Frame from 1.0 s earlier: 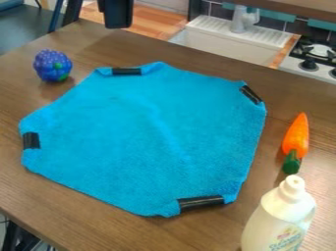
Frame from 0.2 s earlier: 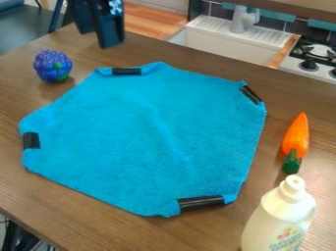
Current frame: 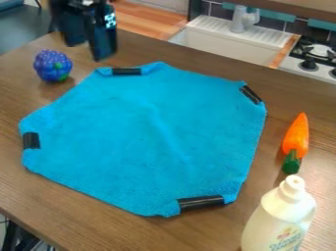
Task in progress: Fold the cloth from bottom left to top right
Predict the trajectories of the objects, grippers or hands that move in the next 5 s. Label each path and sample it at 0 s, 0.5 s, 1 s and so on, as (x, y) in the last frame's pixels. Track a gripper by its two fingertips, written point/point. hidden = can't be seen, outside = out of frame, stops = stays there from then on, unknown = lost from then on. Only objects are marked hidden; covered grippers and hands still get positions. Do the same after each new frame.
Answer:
blue cloth with black tape: (146, 137) (146, 137) (146, 137) (146, 137) (148, 138) (150, 138) (158, 134) (172, 129) (181, 121) (189, 110) (197, 106)
black robot gripper: (104, 59)/(75, 45) (54, 100)/(16, 94) (38, 138)/(0, 136) (41, 141)/(3, 141) (42, 137)/(16, 136) (44, 133)/(30, 132) (56, 97)/(48, 97) (98, 69)/(89, 71) (151, 58)/(144, 60) (193, 52)/(186, 54) (234, 61)/(227, 63)

